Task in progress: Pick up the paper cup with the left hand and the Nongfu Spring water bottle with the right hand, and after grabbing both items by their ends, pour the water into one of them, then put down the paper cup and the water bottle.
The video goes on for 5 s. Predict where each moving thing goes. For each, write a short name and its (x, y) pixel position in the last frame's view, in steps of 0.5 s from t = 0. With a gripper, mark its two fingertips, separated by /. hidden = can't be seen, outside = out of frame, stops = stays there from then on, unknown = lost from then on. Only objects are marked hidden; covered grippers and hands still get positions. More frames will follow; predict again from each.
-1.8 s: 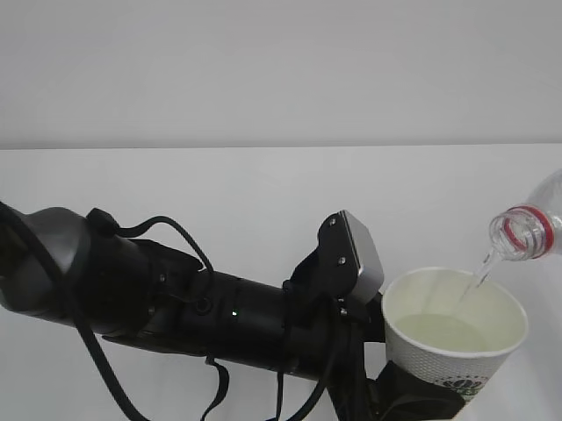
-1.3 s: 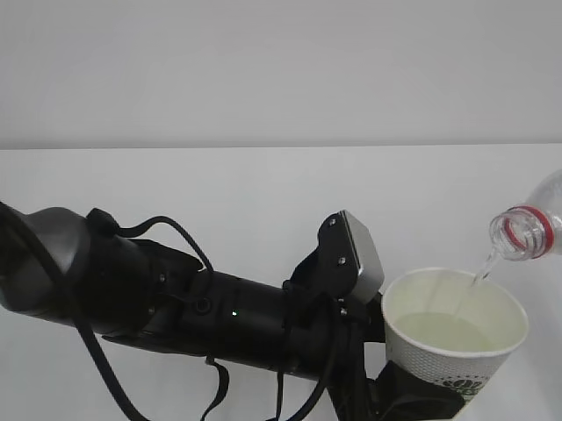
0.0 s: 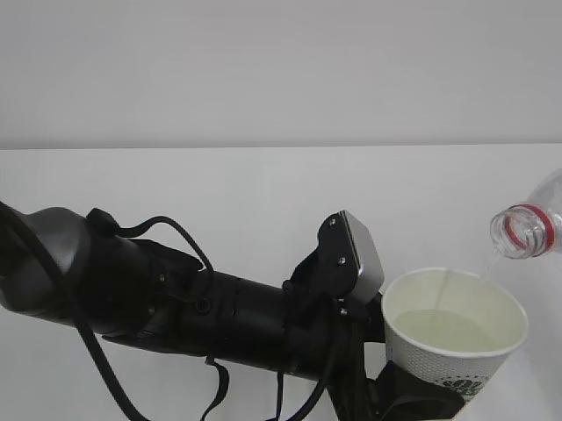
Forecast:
clear water bottle with red label: (537, 219) (537, 219) (539, 213) (542, 189) (554, 135) hidden hidden hidden hidden hidden (553, 246)

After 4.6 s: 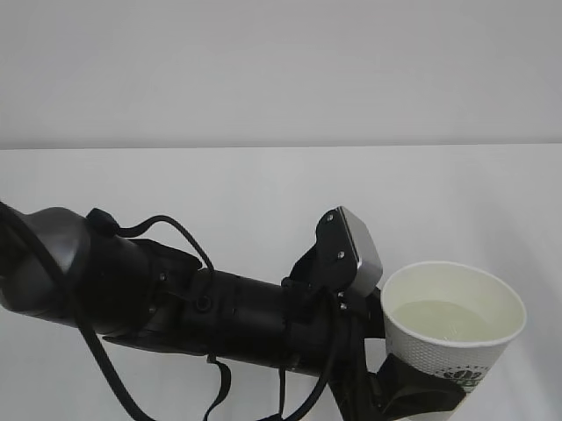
clear water bottle with red label: hidden (553, 246) (546, 216) (539, 208) (532, 201) (526, 198) (520, 198) (515, 198) (515, 199) (513, 204) (510, 209)
left gripper: (464, 395)/(451, 343) (464, 395)/(451, 343) (464, 395)/(451, 343) (464, 395)/(451, 343) (464, 395)/(451, 343) (464, 394)/(451, 343) (464, 394)/(451, 342) (464, 393)/(451, 341) (464, 390)/(451, 339) (464, 385)/(451, 334) (465, 382)/(450, 331)
right gripper: outside (551, 198)/(560, 202) (518, 206)/(560, 206) (503, 210)/(553, 209) (488, 214)/(544, 211) (479, 218)/(538, 214) (474, 221)/(533, 217) (469, 225)/(529, 219) (467, 225)/(530, 219) (463, 224)/(533, 219) (459, 225)/(537, 220)

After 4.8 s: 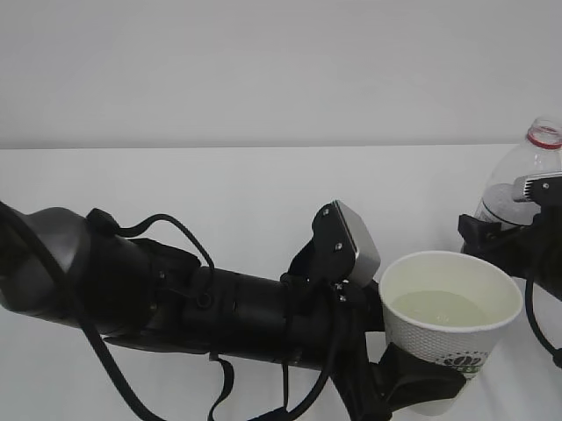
white paper cup: (446, 326) (446, 326) (446, 326) (446, 326) (446, 326) (448, 326) (437, 308) (402, 267) (379, 247) (362, 240) (346, 233)
left gripper: (465, 382)/(450, 331) (465, 382)/(450, 331) (465, 382)/(450, 331) (465, 382)/(450, 331) (465, 382)/(450, 331) (467, 381)/(452, 330) (457, 361)/(443, 313) (426, 314)/(412, 273) (404, 291)/(391, 255) (387, 284)/(375, 248) (369, 276)/(359, 242)
right gripper: (461, 223)/(536, 218) (458, 227)/(538, 221) (461, 227)/(542, 220) (471, 228)/(548, 219) (487, 226)/(555, 218) (520, 211)/(560, 209) (546, 199)/(560, 202) (547, 213)/(560, 215) (548, 218)/(560, 219) stops

